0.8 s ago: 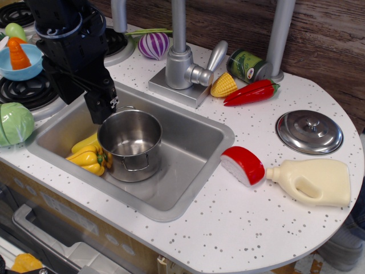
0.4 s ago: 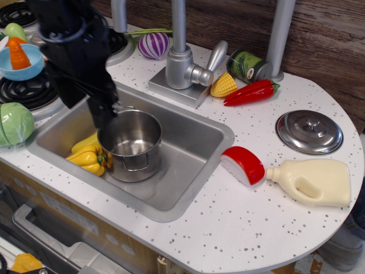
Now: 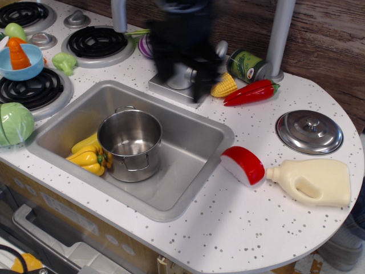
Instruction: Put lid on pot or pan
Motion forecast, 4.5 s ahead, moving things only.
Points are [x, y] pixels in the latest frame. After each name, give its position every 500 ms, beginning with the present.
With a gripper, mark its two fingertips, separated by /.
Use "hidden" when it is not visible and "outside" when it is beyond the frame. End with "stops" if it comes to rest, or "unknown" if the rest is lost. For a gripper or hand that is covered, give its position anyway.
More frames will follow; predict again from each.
round steel lid: [310, 132] [310, 132] [310, 132] [310, 132] [310, 132] [307, 130] [291, 114] [240, 84] [147, 97] [131, 118]
black robot gripper: [164, 81]/[197, 101] [231, 95]/[264, 114] [275, 107]/[308, 124] [282, 114]/[315, 130] [287, 123]/[320, 140] [293, 125]/[313, 135] [283, 110]/[294, 116] [232, 80]/[243, 86] [139, 94]/[149, 100] [121, 114]/[130, 119]

